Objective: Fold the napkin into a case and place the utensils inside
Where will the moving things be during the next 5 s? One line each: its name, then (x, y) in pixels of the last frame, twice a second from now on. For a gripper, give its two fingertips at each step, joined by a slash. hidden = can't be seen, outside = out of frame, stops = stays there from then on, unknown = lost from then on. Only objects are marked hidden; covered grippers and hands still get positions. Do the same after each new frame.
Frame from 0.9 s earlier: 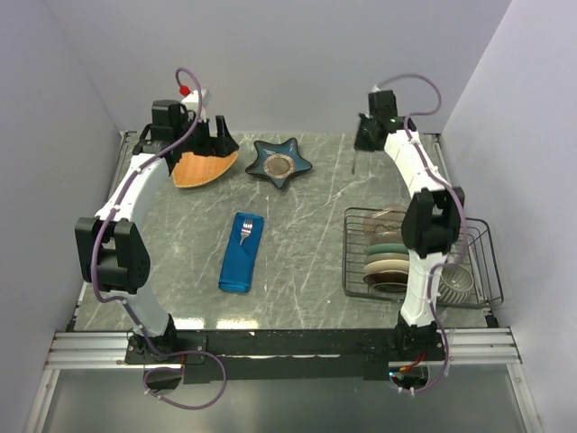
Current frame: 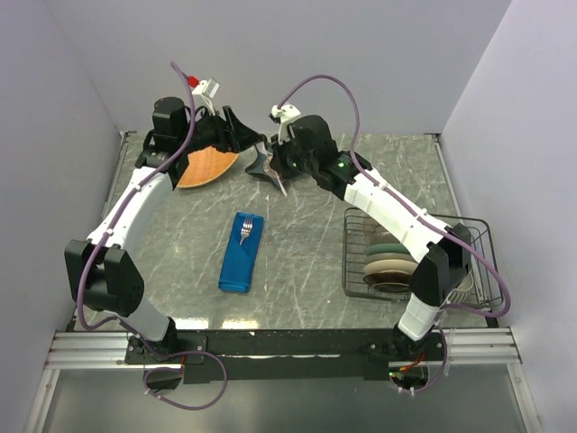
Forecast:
metal spoon: (272, 166) (269, 164) (265, 175) (264, 170) (266, 155) (265, 152) (264, 153) (262, 154) (261, 156) (252, 169) (247, 193)
robot's left gripper: (249, 134)/(263, 137) (261, 145)/(261, 145) (259, 153)/(259, 153) (257, 146)/(257, 146) (249, 132)/(254, 133) (255, 147)/(260, 147) (257, 147)/(260, 147) (257, 148)/(261, 148) (260, 150)/(260, 150) (254, 162)/(254, 162) (249, 189)/(249, 189)
robot's right gripper: (271, 164)/(271, 164) (266, 164)/(267, 163) (273, 171)/(282, 163) (267, 185)/(270, 182) (267, 173)/(267, 173) (263, 169)/(263, 169) (262, 174)/(262, 174) (262, 174)/(262, 174) (262, 174)/(262, 174) (276, 169)/(287, 168) (271, 200)/(278, 201)

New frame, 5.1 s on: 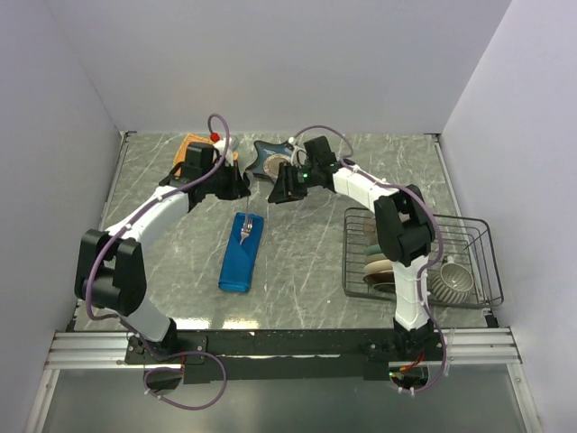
metal spoon: (247, 197) (251, 210) (251, 214) (251, 221) (251, 227) (252, 233) stops
robot's left gripper: (250, 193)/(250, 193) (257, 205)/(257, 205) (256, 210)/(256, 210) (254, 217)/(254, 217) (255, 223)/(255, 223) (253, 234)/(253, 234) (252, 239)/(252, 239) (251, 240)/(254, 240) (247, 229)/(257, 230) (238, 190)/(263, 194) (192, 127)/(220, 131)
robot's right gripper: (268, 201)/(275, 202) (261, 217)/(269, 218) (258, 216)/(264, 217) (259, 218)/(261, 218) (260, 218)/(260, 218) (260, 218)/(260, 218) (260, 217)/(260, 217) (260, 217)/(260, 217) (260, 216)/(260, 216) (253, 206)/(265, 207) (295, 152)/(314, 149)

